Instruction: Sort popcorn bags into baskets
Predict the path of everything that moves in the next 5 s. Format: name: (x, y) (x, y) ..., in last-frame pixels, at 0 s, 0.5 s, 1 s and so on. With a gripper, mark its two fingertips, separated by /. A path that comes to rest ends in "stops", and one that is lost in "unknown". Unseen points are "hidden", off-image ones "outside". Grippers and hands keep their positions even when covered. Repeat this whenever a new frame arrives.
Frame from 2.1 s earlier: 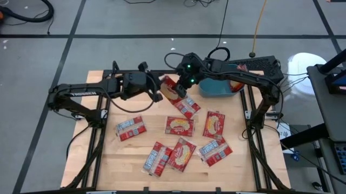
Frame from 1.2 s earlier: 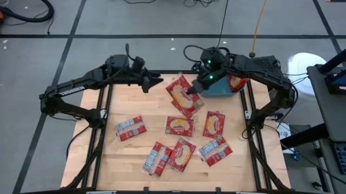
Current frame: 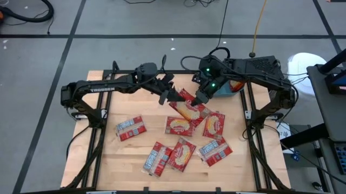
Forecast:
red popcorn bag: (190, 108) (190, 78) (190, 69) (187, 57) (188, 58) (191, 60) (197, 58) (206, 56) (219, 66) (227, 72) (230, 74)
robot's left gripper: (185, 100)/(185, 100) (183, 72)/(183, 72) (183, 63)/(183, 63) (178, 50)/(178, 50) (181, 57)/(181, 57) (181, 56)/(181, 56) (178, 57)/(177, 58) (169, 64)/(172, 66) (170, 72)/(172, 73) (170, 77)/(173, 80) (170, 77)/(173, 80)
robot's right gripper: (192, 105)/(192, 105) (211, 77)/(215, 76) (207, 66)/(211, 65) (212, 64)/(216, 62) (201, 57)/(204, 55) (201, 59)/(201, 59) (207, 59)/(207, 59) (216, 51)/(216, 51) (224, 63)/(224, 63) (229, 63)/(229, 63) (232, 67)/(232, 67)

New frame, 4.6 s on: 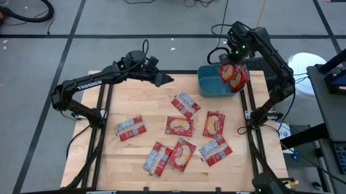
red popcorn bag: (228, 73) (230, 75) (232, 77) (234, 78) (234, 80) stops
robot's left gripper: (170, 77)/(173, 80) (170, 77)/(173, 80) (170, 77)/(173, 80) (170, 77)/(173, 80) (170, 77)/(173, 80) (170, 77)/(173, 80) (170, 77)/(173, 80) (170, 77)/(173, 80) (166, 83)/(170, 86) (162, 86)/(166, 89) (165, 95)/(169, 98)
robot's right gripper: (230, 64)/(230, 64) (231, 68)/(232, 68) (233, 71)/(233, 71) (233, 71)/(234, 70) (234, 76)/(235, 76) (234, 74)/(237, 73) (236, 73)/(241, 71) (236, 70)/(241, 68) (224, 86)/(228, 86) (221, 111)/(225, 110) (221, 124)/(225, 124)

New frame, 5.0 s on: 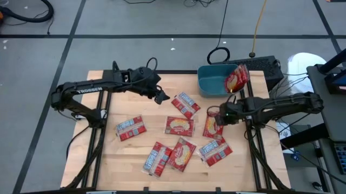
red popcorn bag: (214, 125) (213, 125) (209, 124) (199, 123) (199, 126) (199, 128) (199, 127) (197, 120) (193, 104) (190, 85) (187, 65)
robot's left gripper: (165, 95)/(169, 98) (166, 109)/(171, 112) (169, 107)/(174, 110) (167, 109)/(173, 112) (176, 111)/(182, 113) (185, 107)/(190, 112) (195, 116)/(197, 120) (195, 116)/(195, 116) (188, 87)/(188, 88) (180, 64)/(180, 65) (177, 52)/(177, 53)
robot's right gripper: (221, 124)/(225, 124) (219, 126)/(225, 126) (216, 123)/(216, 123) (204, 119)/(204, 119) (202, 122)/(202, 122) (205, 122)/(205, 122) (204, 120)/(204, 120) (201, 113)/(201, 112) (202, 84)/(202, 84) (212, 67)/(212, 68) (211, 66)/(212, 66)

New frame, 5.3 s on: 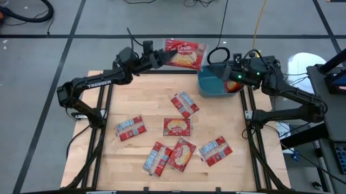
red popcorn bag: (185, 54) (187, 57) (189, 61) (195, 65) (202, 64) (205, 65) (210, 67) (224, 67) (230, 78) (232, 81) (233, 81)
robot's left gripper: (177, 51)/(177, 51) (182, 57)/(182, 57) (183, 58)/(183, 59) (181, 57)/(181, 59) (174, 59)/(176, 61) (175, 68)/(176, 70) (176, 84)/(178, 87) (177, 90)/(178, 93) stops
robot's right gripper: (206, 66)/(208, 66) (200, 62)/(201, 62) (198, 62)/(198, 61) (203, 63)/(203, 63) (210, 64)/(210, 64) (211, 63)/(211, 63) (214, 65)/(214, 65) (228, 61)/(228, 60) (228, 70)/(228, 70) (228, 75)/(229, 75) (230, 74)/(231, 74)

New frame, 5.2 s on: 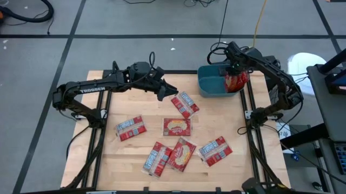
robot's left gripper: (177, 89)/(178, 92) (177, 89)/(178, 92) (177, 89)/(178, 92) (177, 89)/(178, 92) (177, 89)/(178, 92) (176, 88)/(178, 91) (176, 88)/(178, 91) (175, 90)/(177, 93) (166, 96)/(168, 100) (165, 105)/(167, 108) (167, 118)/(171, 121)
robot's right gripper: (231, 74)/(232, 74) (231, 75)/(232, 75) (231, 74)/(232, 74) (232, 80)/(234, 80) (234, 78)/(236, 78) (232, 79)/(238, 78) (233, 71)/(241, 70) (228, 70)/(234, 69) (218, 88)/(223, 85) (218, 106)/(222, 101) (225, 133)/(228, 128)

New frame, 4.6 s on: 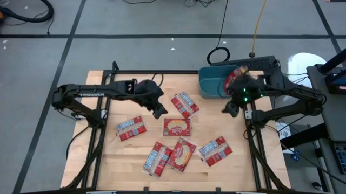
red popcorn bag: (215, 151) (215, 151) (215, 151) (213, 151) (208, 152) (202, 146) (200, 143) (198, 139) (201, 134) (187, 106) (177, 88)
robot's left gripper: (165, 109)/(167, 112) (169, 118)/(172, 121) (169, 118)/(172, 120) (168, 116)/(172, 119) (168, 113)/(172, 116) (178, 114)/(182, 117) (190, 125)/(196, 133) (197, 134)/(199, 139) (200, 133)/(201, 134) (188, 109)/(188, 111) (175, 88)/(175, 89)
robot's right gripper: (221, 111)/(225, 107) (225, 138)/(228, 133) (221, 143)/(225, 138) (220, 143)/(224, 139) (215, 141)/(215, 141) (204, 132)/(204, 132) (203, 130)/(203, 130) (203, 129)/(203, 129) (202, 120)/(202, 120) (211, 100)/(209, 101) (211, 90)/(209, 92)

